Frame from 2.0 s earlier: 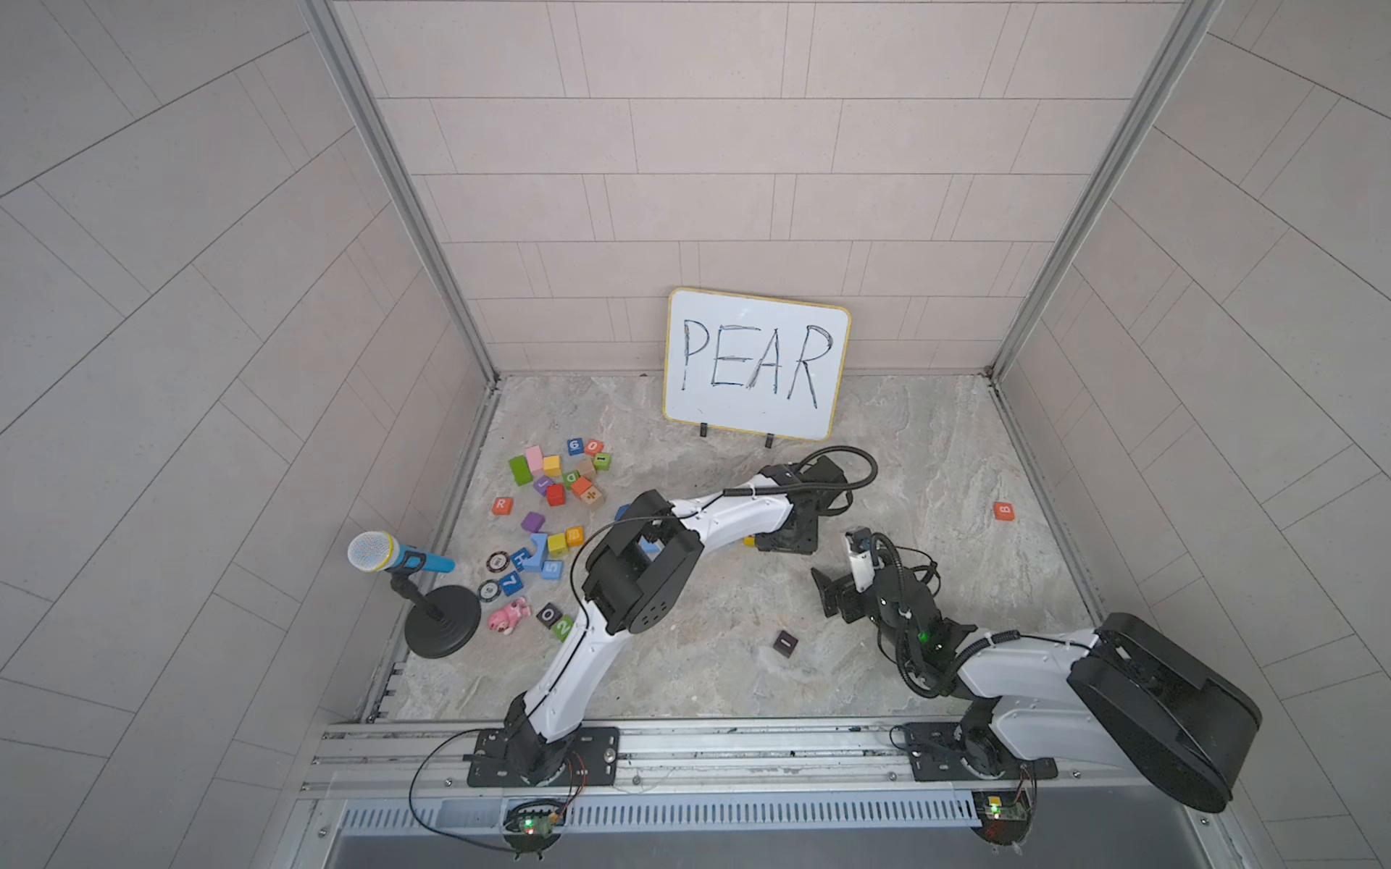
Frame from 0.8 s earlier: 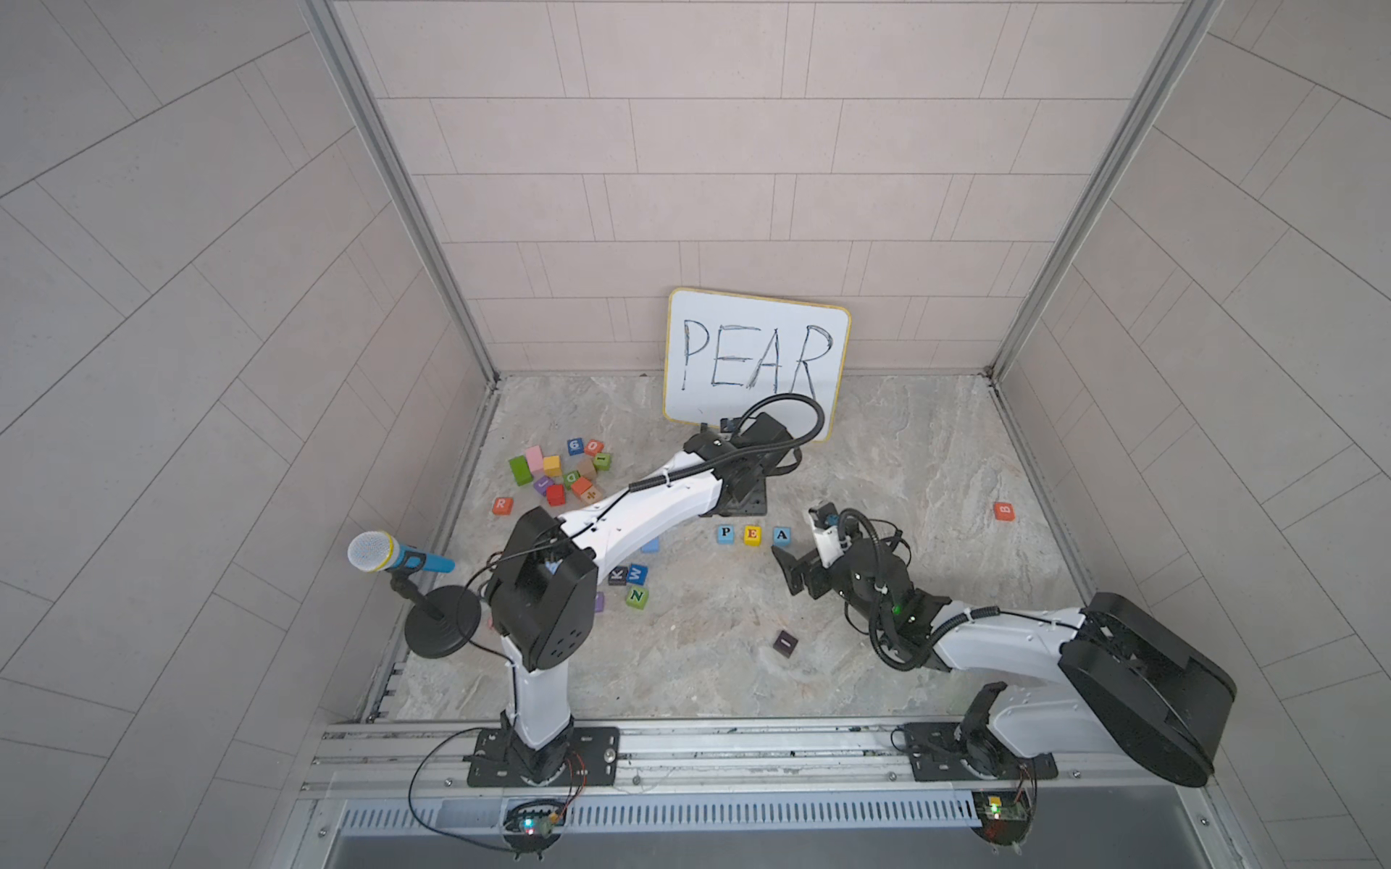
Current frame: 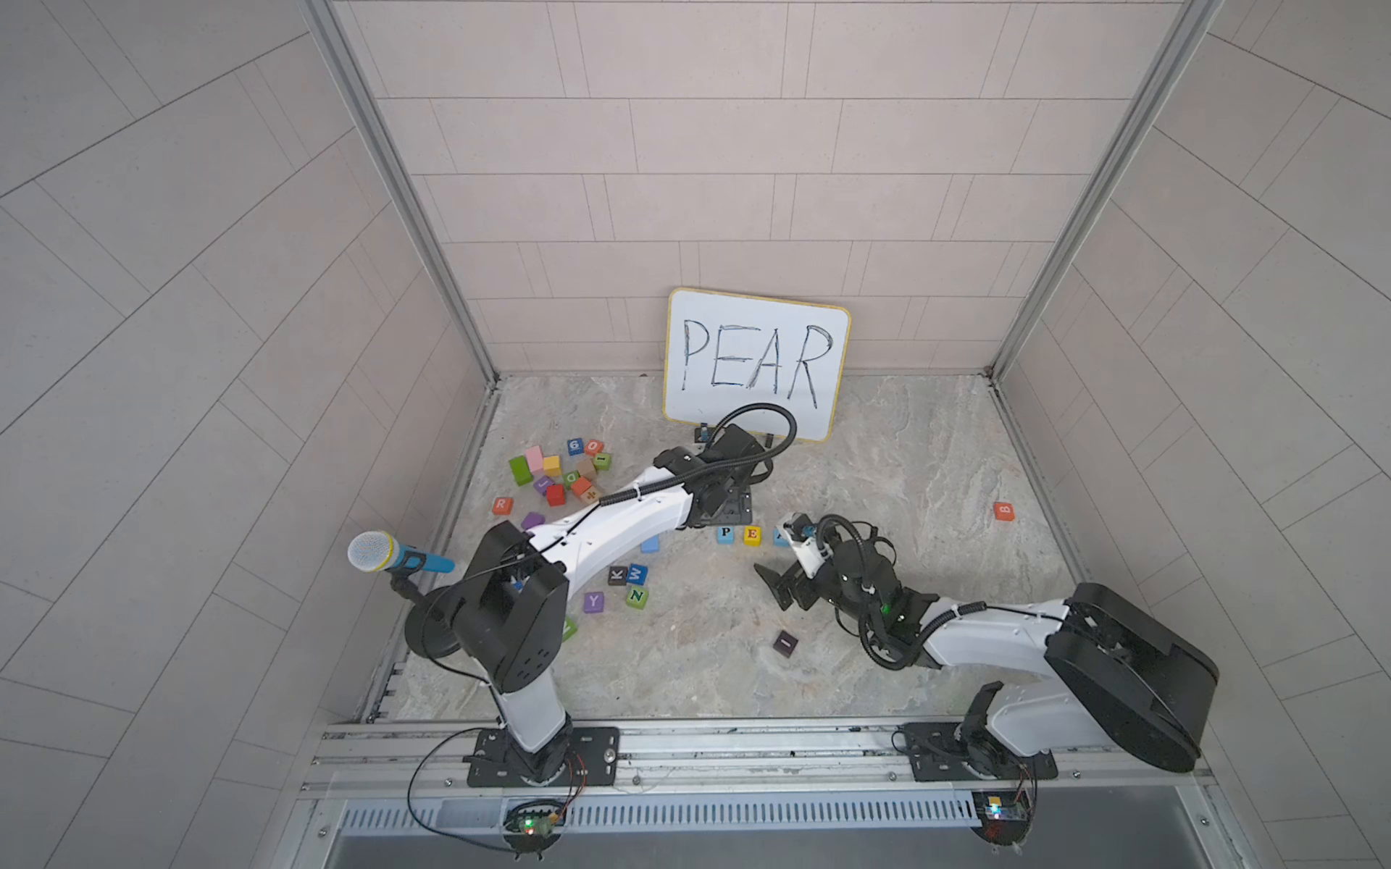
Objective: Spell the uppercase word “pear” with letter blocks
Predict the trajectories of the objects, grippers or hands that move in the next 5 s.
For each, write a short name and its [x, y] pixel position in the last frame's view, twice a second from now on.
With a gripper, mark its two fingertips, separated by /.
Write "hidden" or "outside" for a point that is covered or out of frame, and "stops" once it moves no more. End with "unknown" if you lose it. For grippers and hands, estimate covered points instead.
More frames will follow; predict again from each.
left gripper: [709, 519]/[743, 519] [698, 530]/[735, 530] [693, 533]/[728, 533] [682, 528]/[719, 528] [595, 504]/[631, 495] [529, 492]/[563, 476] [509, 495]/[541, 480] stops
right gripper: [752, 565]/[785, 610] [750, 569]/[785, 615] [750, 574]/[785, 618] [745, 578]/[782, 621] [689, 538]/[728, 577] [647, 513]/[687, 549] stops

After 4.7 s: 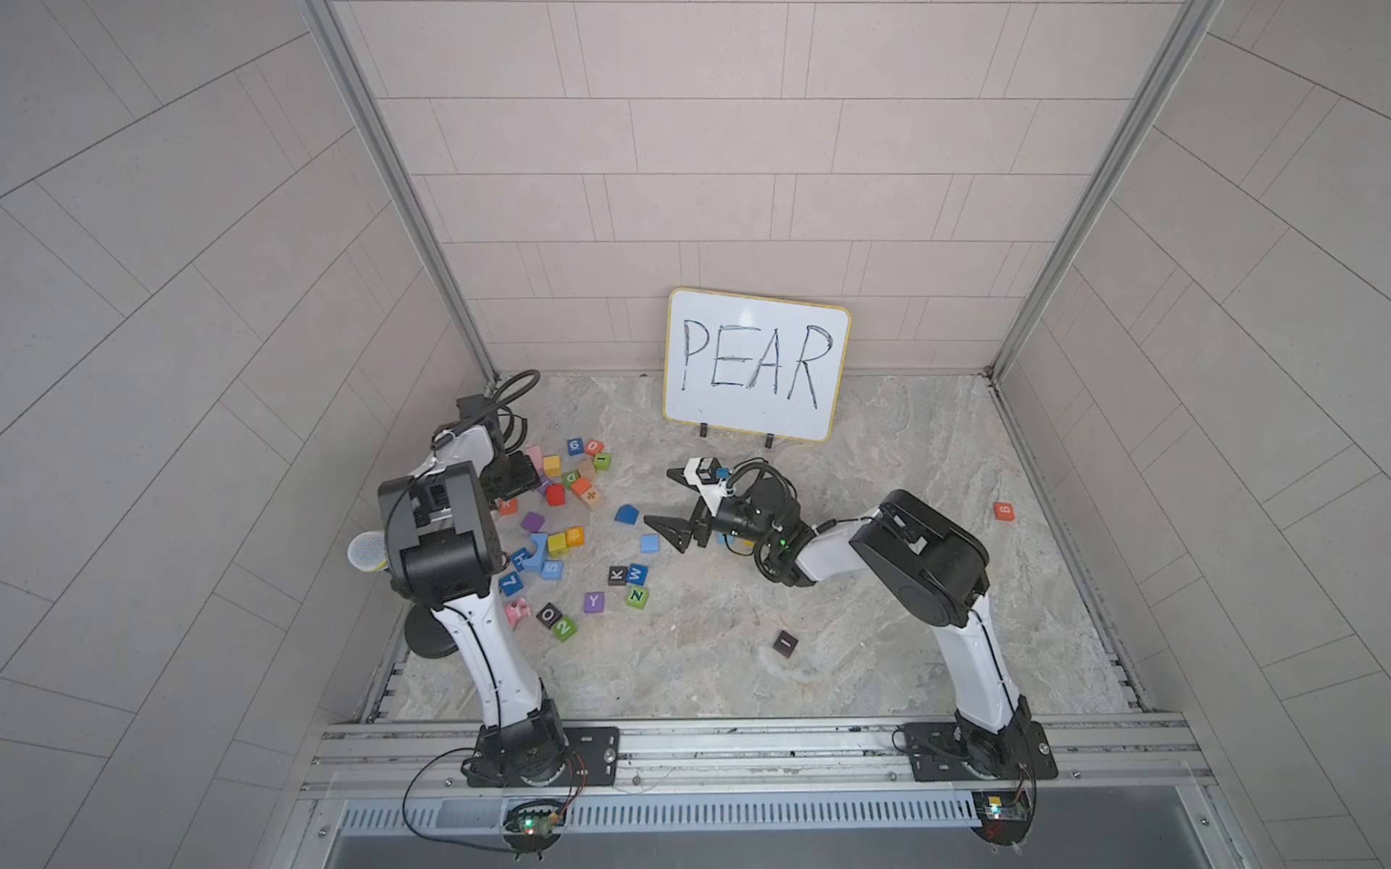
left gripper: [502, 502]/[535, 487] [502, 502]/[535, 487] [499, 502]/[531, 487] [496, 505]/[527, 491] [499, 510]/[526, 498] [503, 507]/[523, 498] [509, 500]/[528, 491] [557, 481]/[577, 474] [645, 497]/[664, 495] [706, 517]/[726, 518] [763, 531]/[783, 533]
right gripper: [643, 517]/[685, 552] [643, 517]/[685, 552] [643, 517]/[685, 552] [643, 518]/[685, 553] [643, 519]/[685, 554] [645, 521]/[686, 556] [652, 528]/[691, 563] [689, 544]/[729, 583] [749, 553]/[781, 598] [808, 543]/[825, 593] [857, 537]/[863, 585]

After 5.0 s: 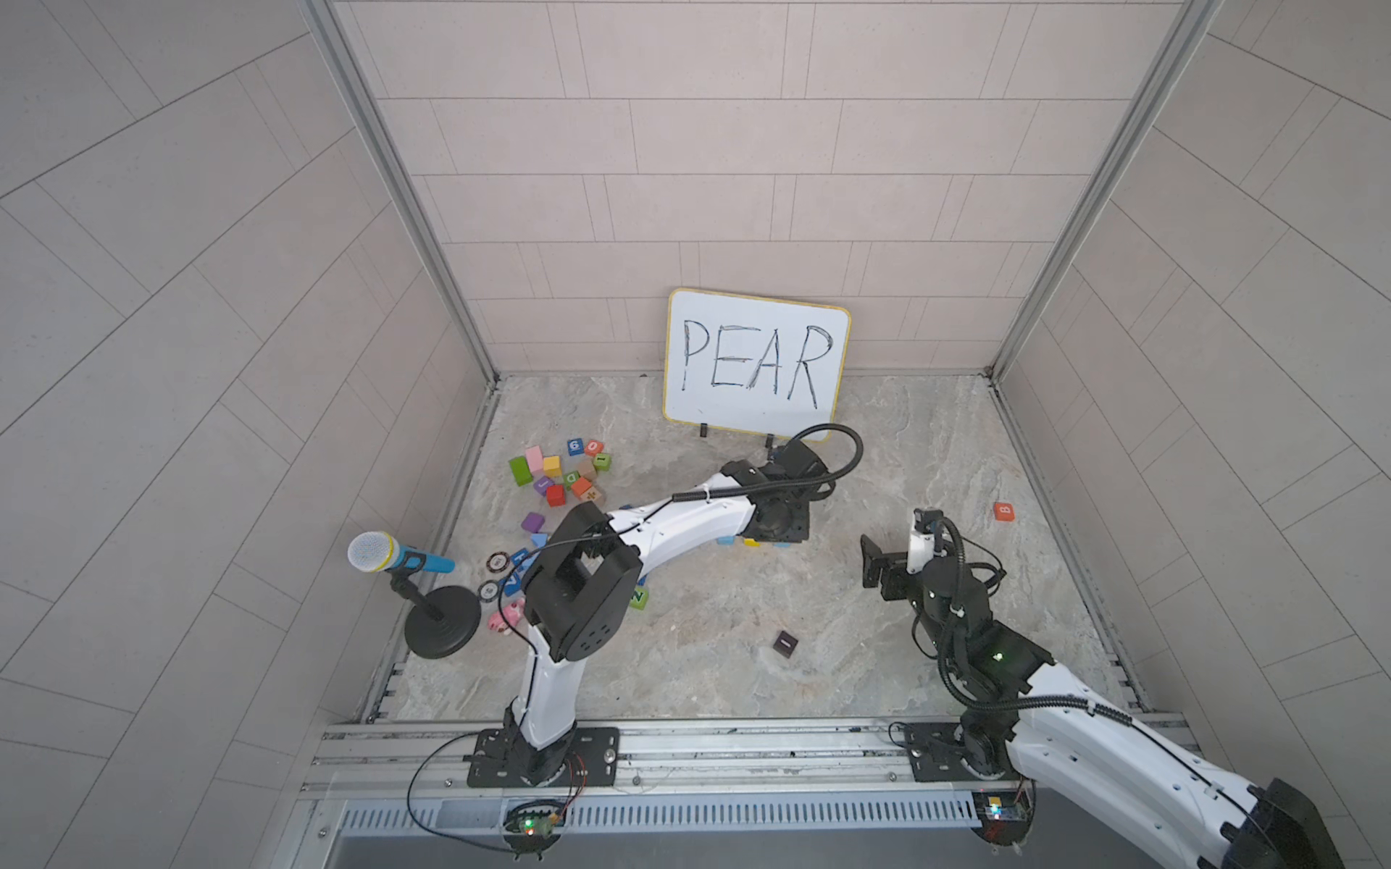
left gripper: [767, 532]/[787, 534] [802, 539]/[822, 541] [804, 539]/[824, 541] [804, 539]/[824, 541] [806, 537]/[825, 539] [806, 537]/[826, 539] [806, 537]/[827, 539] [803, 540]/[834, 542] [789, 533]/[824, 534] [764, 518]/[799, 518] [729, 513]/[766, 510]
right gripper: [861, 537]/[865, 584] [878, 545]/[876, 593] [876, 543]/[874, 589] [876, 541]/[874, 589] [874, 539]/[872, 589] [874, 539]/[872, 589] [876, 541]/[874, 588] [876, 539]/[874, 587] [867, 534]/[868, 578] [851, 526]/[857, 562] [826, 519]/[839, 546]

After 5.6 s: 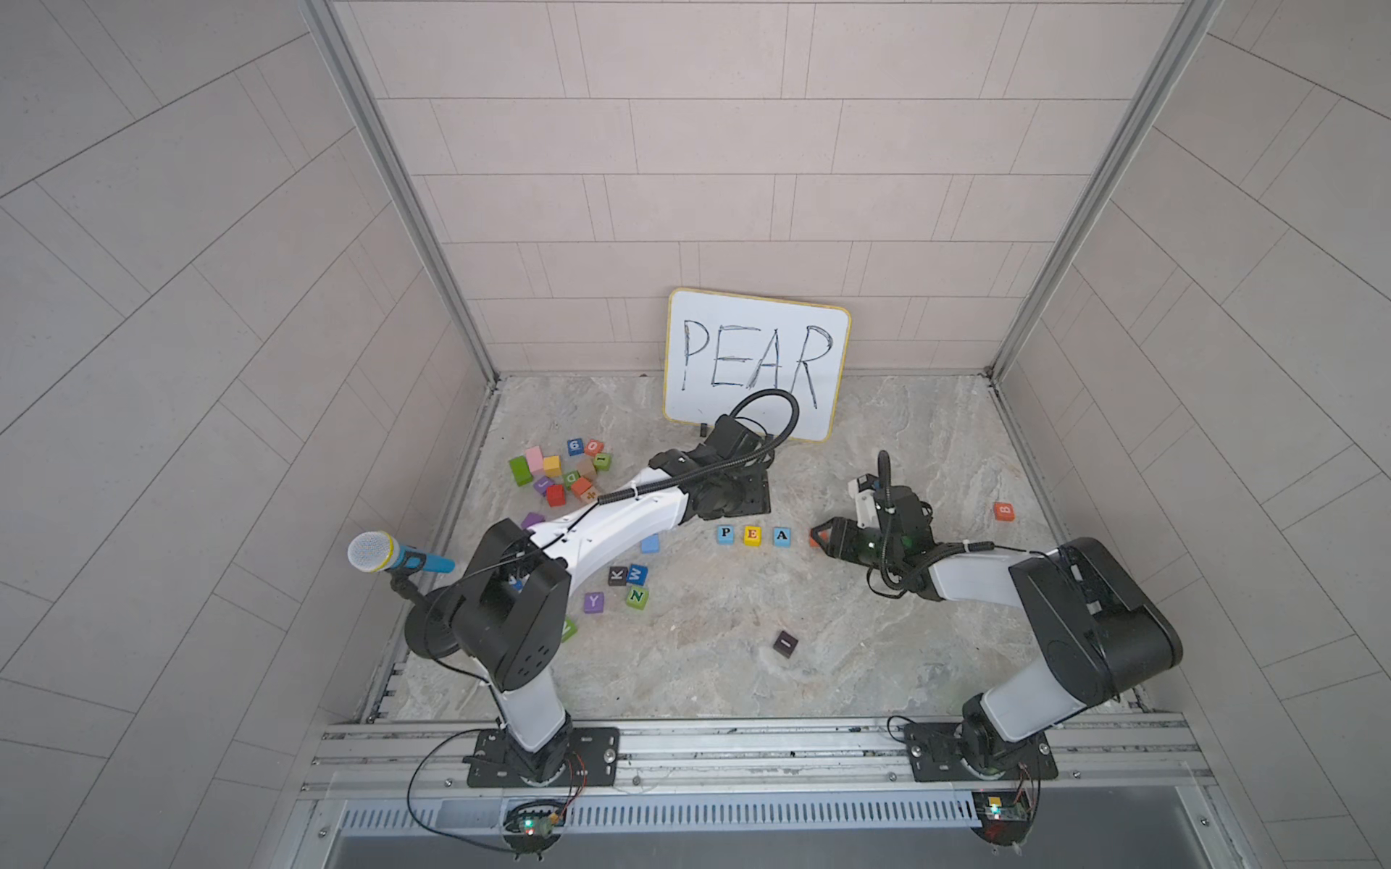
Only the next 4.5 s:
left gripper: [726, 513]/[763, 508] [726, 513]/[763, 508] [726, 513]/[763, 508] [717, 519]/[754, 516] [708, 525]/[745, 523] [662, 526]/[700, 527] [591, 524]/[630, 528] [583, 502]/[626, 513] [563, 498]/[609, 502] [563, 498]/[609, 502]
right gripper: [811, 530]/[828, 554] [806, 533]/[824, 557] [802, 534]/[819, 558] [804, 529]/[821, 554] [806, 524]/[823, 549] [829, 509]/[843, 547] [867, 489]/[876, 545] [900, 495]/[902, 547] [893, 484]/[893, 526] [889, 489]/[889, 530]

